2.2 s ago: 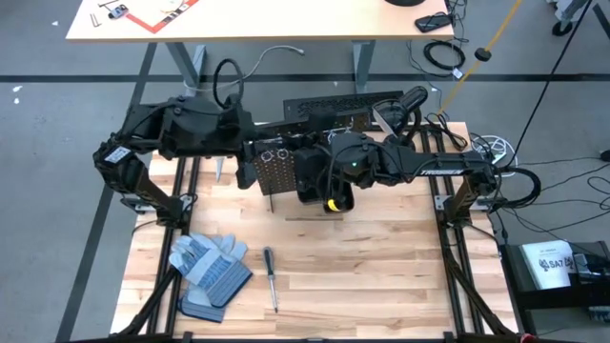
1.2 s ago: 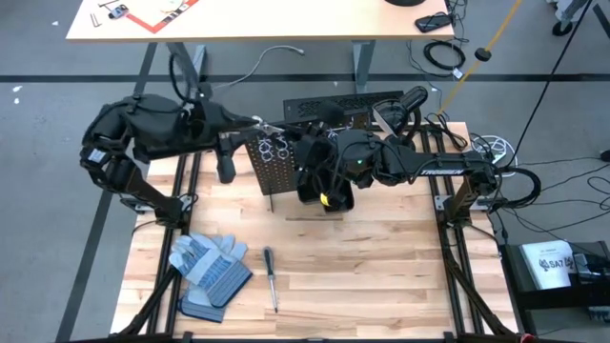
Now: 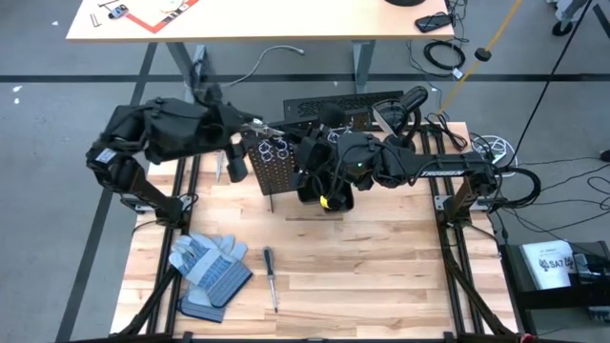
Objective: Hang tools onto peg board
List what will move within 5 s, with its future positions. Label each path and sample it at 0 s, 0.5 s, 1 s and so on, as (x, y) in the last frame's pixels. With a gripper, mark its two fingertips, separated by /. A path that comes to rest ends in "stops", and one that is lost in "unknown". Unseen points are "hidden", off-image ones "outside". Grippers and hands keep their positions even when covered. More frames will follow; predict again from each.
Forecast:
silver wrench: (267, 129) (267, 131) (268, 134) (268, 135) (266, 136) (264, 137) (270, 139) (279, 140) (284, 142) stops
robot's left gripper: (264, 120)/(269, 136) (271, 128)/(273, 134) (270, 132)/(272, 137) (270, 132)/(271, 138) (265, 129)/(267, 135) (264, 135)/(265, 141) (266, 134)/(267, 139) (273, 133)/(275, 140) (283, 135)/(284, 141) (260, 134)/(261, 141) (261, 137)/(265, 154)
robot's right gripper: (283, 130)/(284, 127) (283, 132)/(284, 130) (285, 139)/(291, 126) (300, 133)/(302, 131) (302, 132)/(302, 132) (299, 135)/(299, 135) (295, 137)/(295, 137) stops

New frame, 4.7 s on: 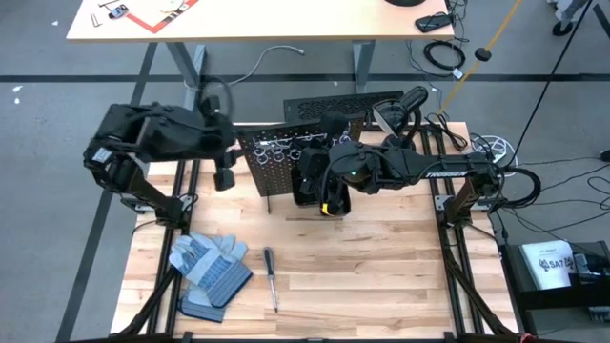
silver wrench: (288, 142) (289, 142) (289, 142) (293, 141) (296, 140) (300, 141) (305, 143) (307, 144) (309, 144) (297, 142) (287, 141)
robot's left gripper: (254, 135)/(257, 148) (265, 139)/(267, 153) (268, 144)/(269, 147) (274, 140)/(275, 143) (277, 136)/(278, 139) (277, 135)/(277, 138) (275, 137)/(276, 140) (276, 137)/(276, 140) (276, 136)/(277, 139) (275, 138)/(276, 141) (275, 141)/(276, 144)
robot's right gripper: (293, 141)/(293, 141) (293, 141)/(293, 141) (293, 141)/(293, 141) (294, 141)/(294, 141) (294, 141)/(294, 141) (294, 145)/(294, 145) (292, 145)/(293, 142) (292, 155)/(296, 141) (291, 163)/(295, 150) (292, 164)/(296, 150) (284, 155)/(287, 141)

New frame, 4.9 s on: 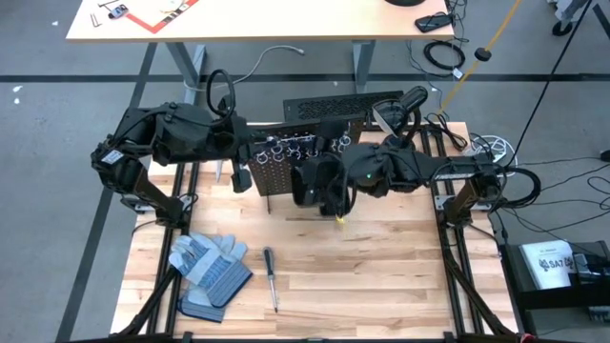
silver wrench: (288, 141) (284, 141) (280, 141) (282, 136) (284, 129) (284, 129) (284, 129) (288, 128) (291, 127) stops
robot's left gripper: (275, 140)/(276, 143) (275, 143)/(276, 146) (276, 141)/(277, 147) (274, 134)/(277, 144) (276, 137)/(277, 141) (270, 135)/(273, 145) (272, 114)/(276, 129) (279, 120)/(281, 133) (293, 130)/(294, 140) (293, 134)/(294, 137) (290, 132)/(291, 135)
robot's right gripper: (286, 156)/(289, 142) (282, 147)/(284, 136) (281, 144)/(281, 143) (283, 139)/(284, 138) (286, 134)/(286, 133) (286, 134)/(286, 133) (286, 136)/(286, 135) (293, 136)/(293, 135) stops

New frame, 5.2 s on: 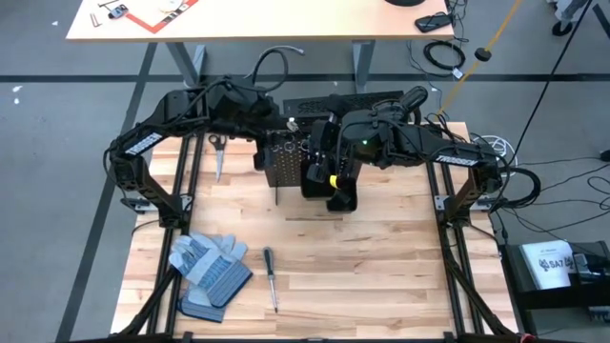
robot's left gripper: (289, 128)/(291, 139) (295, 125)/(296, 138) (296, 129)/(296, 130) (295, 129)/(295, 130) (294, 131)/(295, 132) (294, 132)/(294, 133) (296, 131)/(297, 132) (299, 125)/(300, 133) (293, 115)/(295, 126) (282, 119)/(284, 129) (289, 125)/(291, 135)

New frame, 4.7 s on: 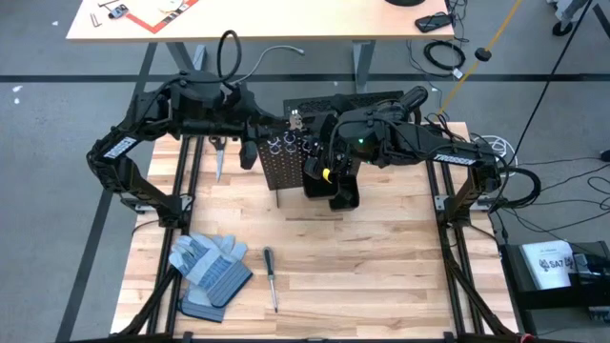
robot's left gripper: (282, 121)/(284, 131) (297, 129)/(299, 139) (299, 135)/(300, 139) (297, 140)/(298, 144) (293, 144)/(294, 148) (294, 149)/(294, 152) (293, 151)/(293, 155) (295, 141)/(296, 150) (298, 133)/(300, 147) (282, 124)/(284, 149) (258, 121)/(260, 148)

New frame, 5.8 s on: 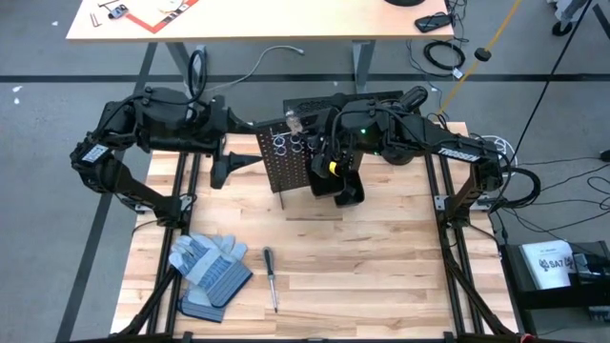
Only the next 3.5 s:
robot's left gripper: (260, 132)/(262, 158) (260, 132)/(262, 158) (260, 132)/(262, 158) (260, 132)/(262, 158) (260, 129)/(264, 154) (279, 151)/(286, 175) (273, 195)/(283, 216) (278, 249)/(287, 265)
robot's right gripper: (300, 138)/(302, 134) (293, 139)/(297, 130) (295, 142)/(301, 128) (294, 155)/(304, 130) (301, 167)/(312, 142) (315, 230)/(324, 205) (310, 283)/(313, 260) (303, 276)/(309, 255)

